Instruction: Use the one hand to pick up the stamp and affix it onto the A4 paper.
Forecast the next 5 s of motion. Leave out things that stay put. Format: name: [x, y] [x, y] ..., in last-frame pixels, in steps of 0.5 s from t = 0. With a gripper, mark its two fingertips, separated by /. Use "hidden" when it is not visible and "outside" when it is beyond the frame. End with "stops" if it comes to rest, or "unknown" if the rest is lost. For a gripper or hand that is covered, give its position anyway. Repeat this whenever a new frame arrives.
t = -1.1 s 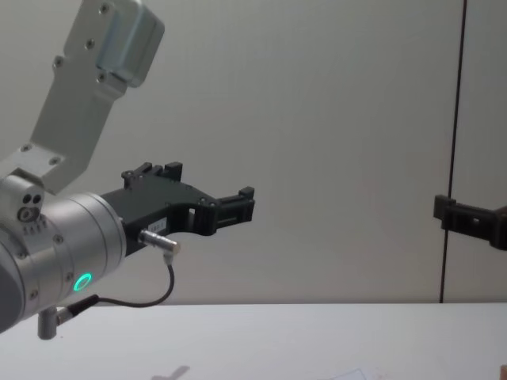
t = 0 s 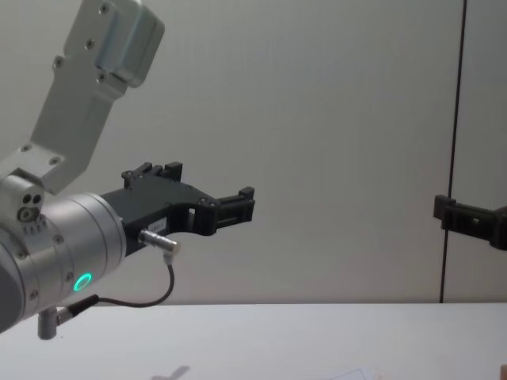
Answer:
wooden stamp: [505, 374] [505, 374] [505, 374] [505, 374] [505, 374] [505, 374] [504, 374] [495, 369] [442, 359] [354, 355] [308, 363]
right gripper: [440, 204]/[505, 186] [450, 214]/[505, 196] [462, 243]/[505, 225] [478, 301]/[505, 282] [482, 351]/[505, 331] [486, 378]/[505, 360] outside [494, 377]/[502, 374] [435, 363]/[462, 356] [349, 358]/[375, 352] [302, 367]/[327, 359]

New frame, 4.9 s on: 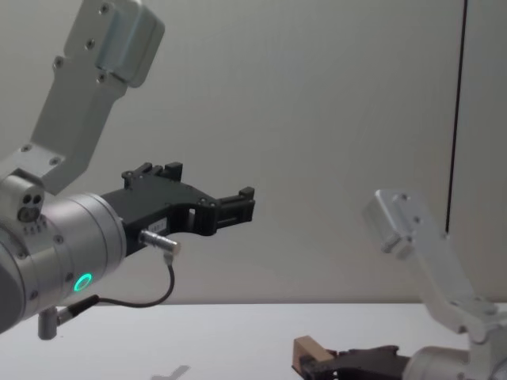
wooden stamp: [311, 361] [294, 373] [288, 374] [287, 376] [313, 316] [347, 271] [412, 288] [447, 315] [475, 344] [502, 374] [502, 374]
right gripper: [306, 364]/[331, 356] [288, 377]/[313, 368] [282, 378]/[307, 372] [282, 378]/[307, 376] [307, 322]/[331, 316] [340, 278]/[363, 272] [404, 295]/[427, 289] outside outside outside outside

